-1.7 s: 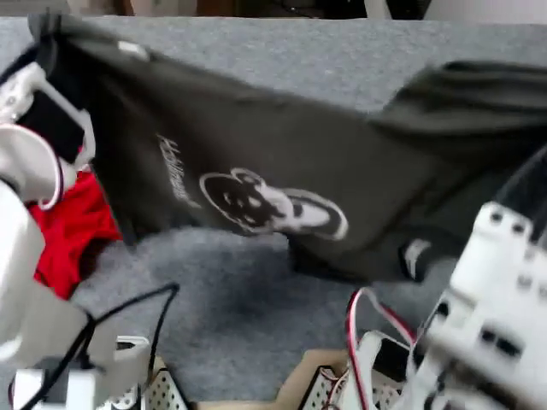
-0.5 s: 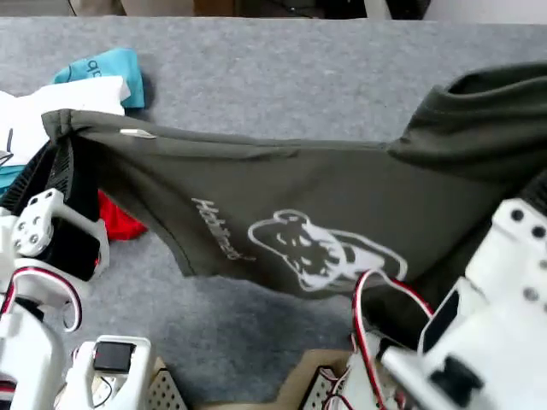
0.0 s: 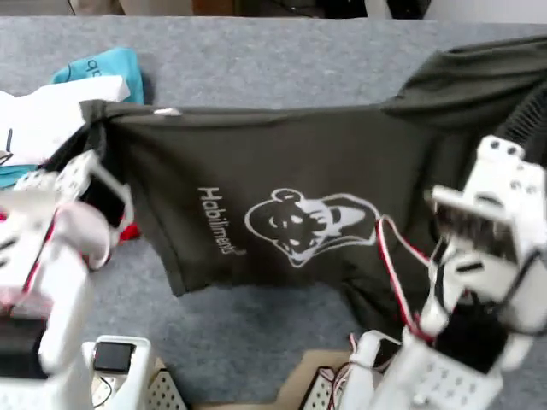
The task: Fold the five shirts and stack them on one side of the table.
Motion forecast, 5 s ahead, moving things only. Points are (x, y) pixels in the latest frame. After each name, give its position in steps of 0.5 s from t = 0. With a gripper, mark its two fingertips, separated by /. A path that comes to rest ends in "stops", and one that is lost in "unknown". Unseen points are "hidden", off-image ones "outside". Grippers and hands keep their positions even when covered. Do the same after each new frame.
dark olive green T-shirt: (329, 190) (322, 171) (315, 152) (316, 148) (316, 168) (318, 192) (319, 201) (320, 210) (320, 217) (319, 220) (318, 223)
left gripper: (94, 122)/(102, 123) (134, 88)/(141, 88) (174, 53)/(180, 54) (177, 45)/(184, 46) (181, 71)/(188, 72) (186, 116)/(193, 117) (186, 146)/(193, 148) (186, 177)/(193, 178) (184, 199)/(191, 201) (179, 211)/(186, 214) (174, 219)/(180, 222)
right gripper: (537, 89)/(544, 92) (491, 72)/(498, 75) (444, 56)/(452, 58) (443, 43)/(450, 46) (438, 70)/(445, 74) (433, 112)/(440, 116) (432, 152)/(439, 156) (431, 192)/(437, 196) (430, 231)/(437, 235) (431, 270)/(438, 273) (431, 286)/(438, 290)

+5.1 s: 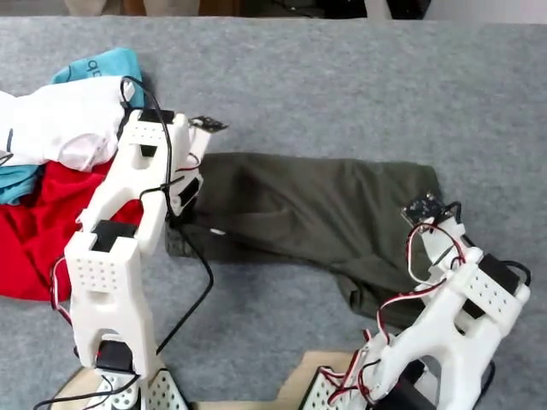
left gripper: (173, 220)/(179, 224) (172, 226)/(182, 230) (171, 226)/(183, 230) (167, 203)/(181, 206) (162, 179)/(179, 181) (161, 180)/(177, 182) (159, 181)/(175, 183) (157, 182)/(172, 184) (154, 182)/(168, 184) stops
right gripper: (431, 289)/(438, 292) (429, 290)/(440, 294) (424, 287)/(438, 291) (403, 272)/(421, 267) (381, 256)/(405, 243) (379, 272)/(404, 258) (378, 287)/(403, 272) (378, 300)/(403, 284) (385, 303)/(405, 281) (393, 301)/(412, 280) (397, 304)/(415, 285)

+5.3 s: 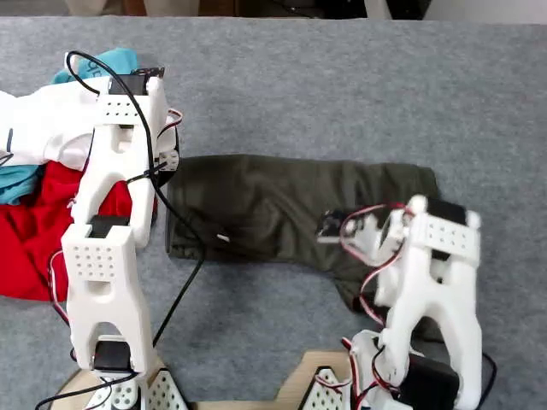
right gripper: (402, 305)/(419, 286) (410, 294)/(426, 277) (408, 301)/(422, 285) (410, 296)/(426, 281) (412, 295)/(426, 280) (409, 302)/(423, 289) (419, 292)/(432, 278) (414, 293)/(426, 282) (412, 294)/(421, 286) (404, 305)/(412, 299) (396, 319)/(403, 314)

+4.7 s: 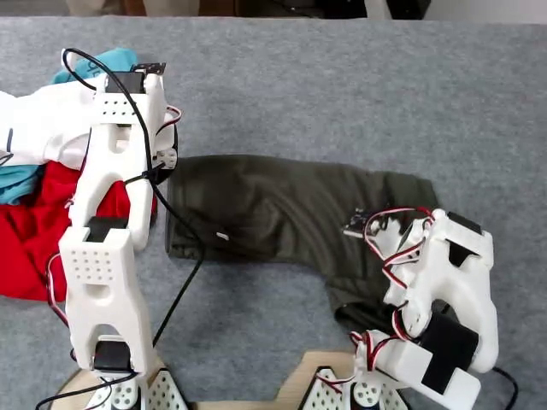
dark olive green T-shirt: (315, 230) (312, 233) (312, 233) (314, 231) (320, 222) (319, 220) (319, 220) (318, 219) (318, 219) (313, 219) (311, 219)
left gripper: (153, 179)/(167, 181) (153, 179)/(167, 181) (153, 179)/(167, 181) (166, 169)/(177, 171) (171, 183)/(181, 185) (165, 179)/(175, 180) (176, 188)/(186, 189) (193, 202)/(202, 204) (200, 228)/(209, 230) (178, 248)/(187, 250) (180, 204)/(189, 205)
right gripper: (401, 310)/(408, 305) (393, 325)/(400, 319) (410, 278)/(417, 273) (426, 220)/(432, 216) (441, 181)/(448, 177) (422, 174)/(429, 170) (423, 171)/(430, 167) (432, 167)/(439, 163) (436, 167)/(443, 163) (424, 175)/(431, 171) (430, 160)/(436, 156)

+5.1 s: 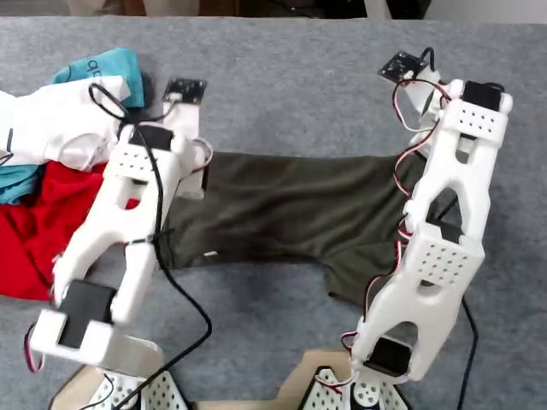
dark olive green T-shirt: (311, 219) (311, 217) (311, 215) (311, 214) (311, 214) (311, 214) (311, 214) (311, 214) (311, 213) (306, 207) (301, 199)
left gripper: (182, 192)/(191, 194) (179, 172)/(188, 174) (177, 153)/(185, 154) (171, 150)/(180, 151) (161, 172)/(169, 173) (155, 186)/(163, 187) (152, 194)/(160, 195) (148, 202)/(157, 203) stops
right gripper: (432, 156)/(438, 152) (436, 157)/(443, 153) (441, 158)/(448, 154) (434, 181)/(442, 172) (411, 235)/(420, 214) (397, 267)/(406, 242) (389, 286)/(397, 258) (382, 304)/(387, 275) (383, 289)/(386, 275) (386, 245)/(387, 238) (385, 197)/(385, 190)

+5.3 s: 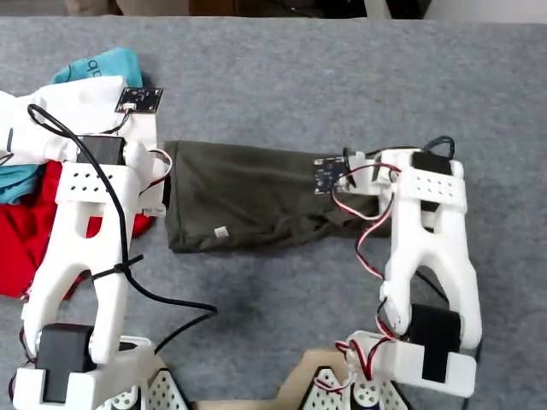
left gripper: (148, 203)/(156, 204) (153, 205)/(162, 206) (182, 214)/(190, 215) (205, 258)/(214, 262) (196, 232)/(205, 234) (186, 233)/(195, 234) (178, 243)/(186, 244) (175, 204)/(184, 204) (173, 165)/(182, 164) (165, 166)/(173, 165) (156, 182)/(164, 181)
right gripper: (382, 173)/(383, 166) (379, 174)/(383, 153) (375, 205)/(379, 189) (370, 216)/(374, 205) (371, 214)/(375, 203) (382, 198)/(387, 189) (396, 179)/(401, 172) (401, 183)/(406, 176) (406, 186)/(412, 180) (408, 178)/(414, 172) (410, 163)/(417, 158)

